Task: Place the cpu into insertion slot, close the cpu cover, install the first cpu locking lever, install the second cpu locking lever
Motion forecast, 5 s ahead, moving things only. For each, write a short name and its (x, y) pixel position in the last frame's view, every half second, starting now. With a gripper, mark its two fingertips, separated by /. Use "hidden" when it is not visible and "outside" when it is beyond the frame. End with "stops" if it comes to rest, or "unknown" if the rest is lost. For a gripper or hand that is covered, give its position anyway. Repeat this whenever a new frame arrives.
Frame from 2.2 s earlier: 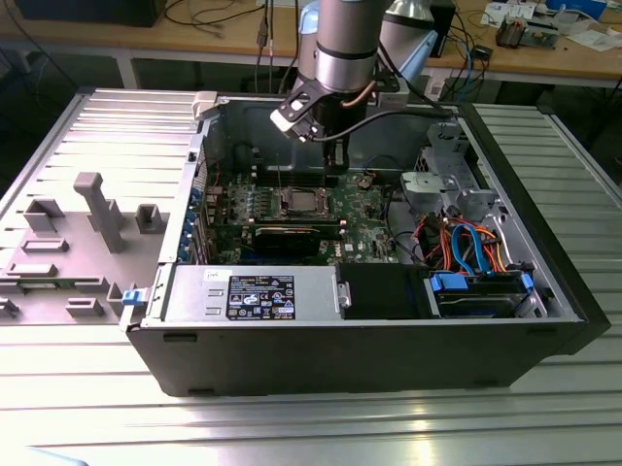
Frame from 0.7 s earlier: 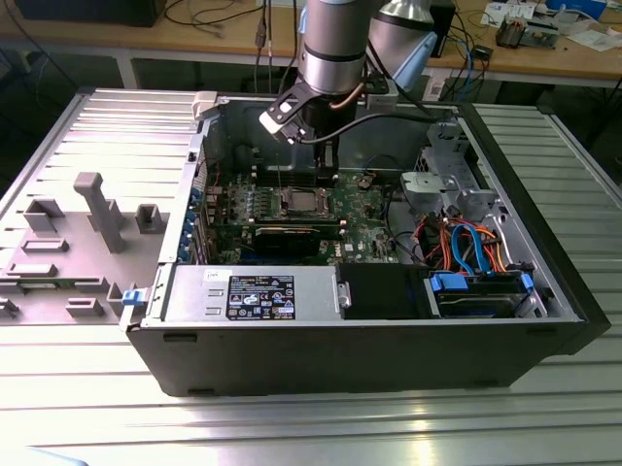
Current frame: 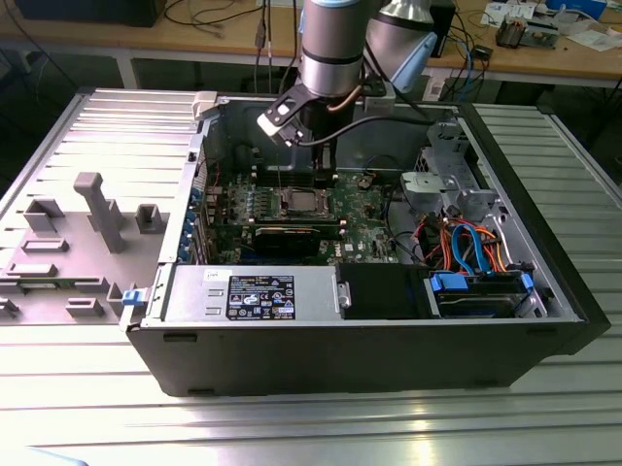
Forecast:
metal CPU socket cover: (322, 193) (319, 194) (315, 196) (310, 198) (308, 200) stops
gripper: (317, 194)/(317, 194) (317, 197)/(317, 197) (309, 198)/(309, 198) (302, 201)/(302, 201) (294, 202)/(294, 202) (289, 204)/(289, 204) (288, 207)/(288, 207) (288, 207)/(288, 207) (288, 207)/(288, 207) (289, 205)/(289, 204) (299, 205)/(299, 204)

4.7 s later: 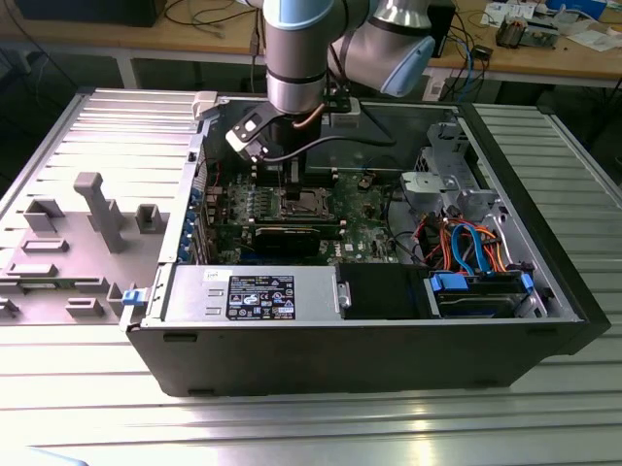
gripper: (292, 205)/(292, 204) (303, 205)/(303, 205) (303, 205)/(303, 205) (303, 205)/(303, 205) (303, 204)/(303, 204) (304, 198)/(304, 198) (304, 193)/(304, 193) stops

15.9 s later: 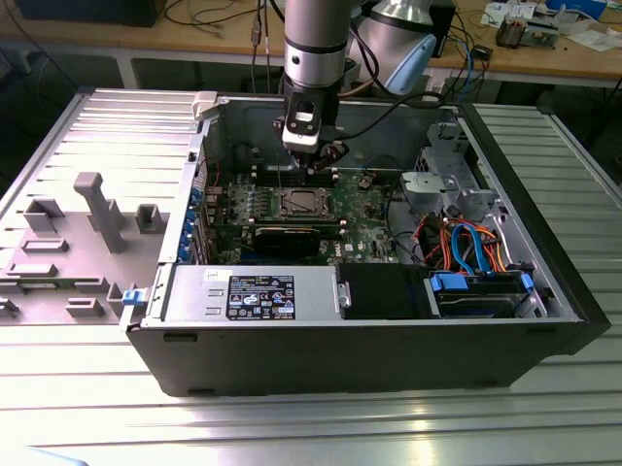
gripper: (304, 188)/(304, 187) (304, 188)/(304, 188) (304, 188)/(304, 188) (303, 188)/(303, 188) (294, 188)/(294, 187) stops

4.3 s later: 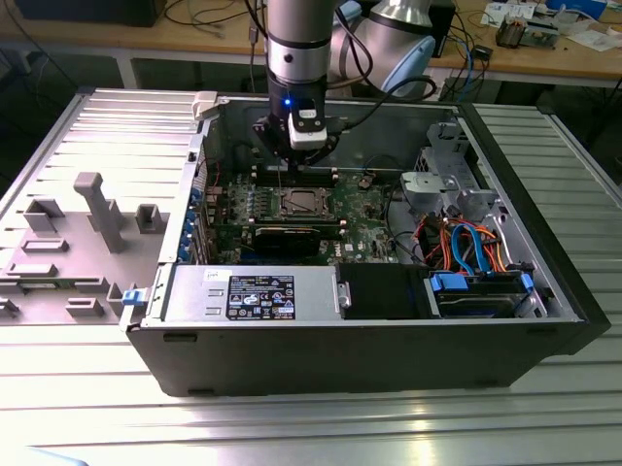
gripper: (292, 185)/(292, 185) (292, 184)/(292, 184) (292, 184)/(292, 184) (292, 184)/(292, 184) (284, 183)/(284, 183) (276, 183)/(275, 183) stops

